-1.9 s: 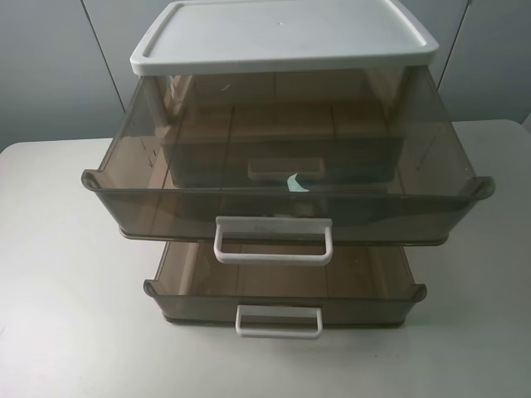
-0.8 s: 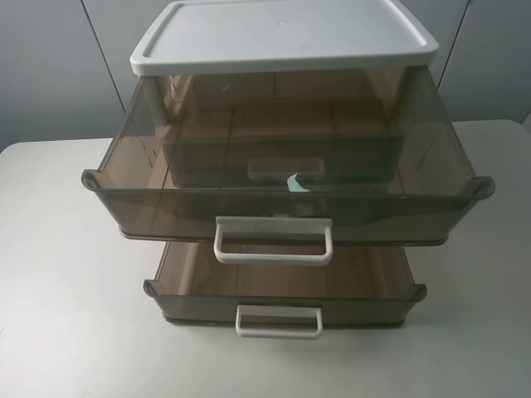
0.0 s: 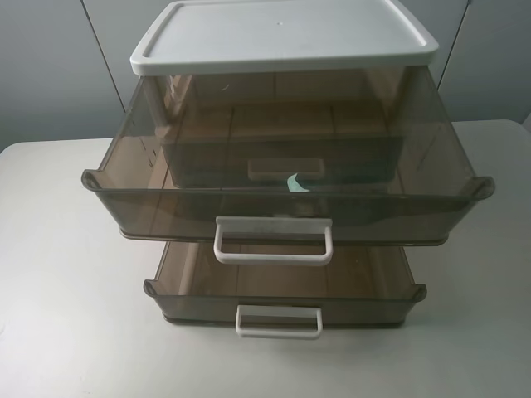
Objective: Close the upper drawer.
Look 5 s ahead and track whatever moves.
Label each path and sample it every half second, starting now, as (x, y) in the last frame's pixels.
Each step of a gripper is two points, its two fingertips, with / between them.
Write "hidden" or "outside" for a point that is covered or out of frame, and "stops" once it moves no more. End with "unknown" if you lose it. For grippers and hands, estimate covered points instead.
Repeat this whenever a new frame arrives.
translucent brown drawer with white handle: (285, 151) (285, 151) (285, 151) (285, 151) (285, 151) (285, 151) (285, 149) (291, 143) (290, 133) (287, 123) (285, 112)
black robot gripper: outside outside (454, 81)/(498, 0) (393, 178)/(427, 67) (332, 274)/(357, 134) (271, 370)/(287, 200) (281, 359)/(291, 193) (284, 327)/(289, 169) (273, 304)/(277, 153) (265, 276)/(267, 131) (267, 241)/(267, 103)

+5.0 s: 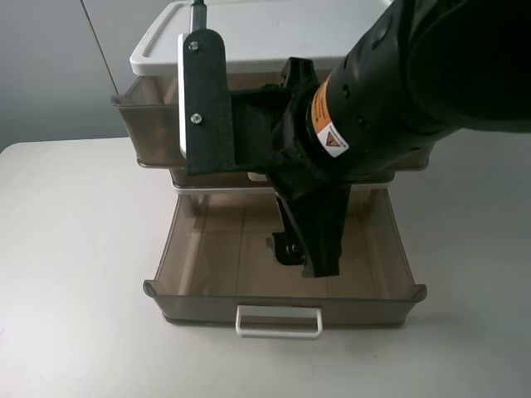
translucent brown drawer with white handle: (285, 112) (284, 100) (283, 96) stops
black robot gripper: (267, 241)/(267, 103) (279, 205)/(278, 76) (274, 194)/(275, 68) (263, 188)/(276, 62) (286, 200)/(315, 78) (329, 221)/(367, 106) outside outside outside outside outside

